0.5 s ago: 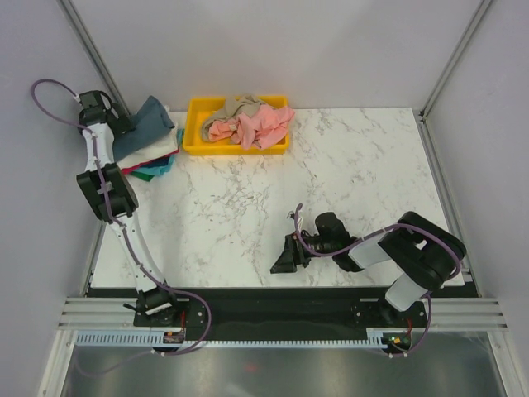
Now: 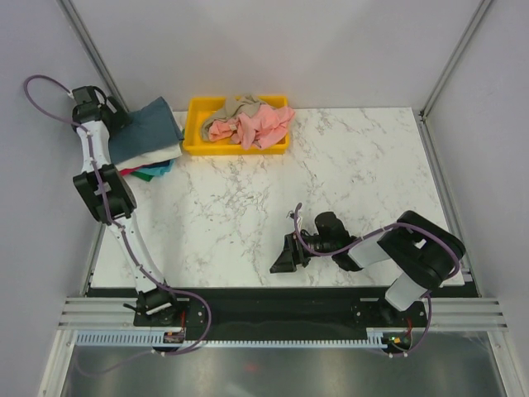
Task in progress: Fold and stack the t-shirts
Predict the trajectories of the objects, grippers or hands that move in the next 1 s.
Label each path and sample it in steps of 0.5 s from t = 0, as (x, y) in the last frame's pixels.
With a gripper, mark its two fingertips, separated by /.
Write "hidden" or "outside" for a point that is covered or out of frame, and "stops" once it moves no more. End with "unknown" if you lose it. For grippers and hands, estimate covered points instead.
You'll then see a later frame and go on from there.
robot's left gripper: (110, 136)/(128, 122) (107, 113)/(129, 97) (152, 179)/(176, 167)

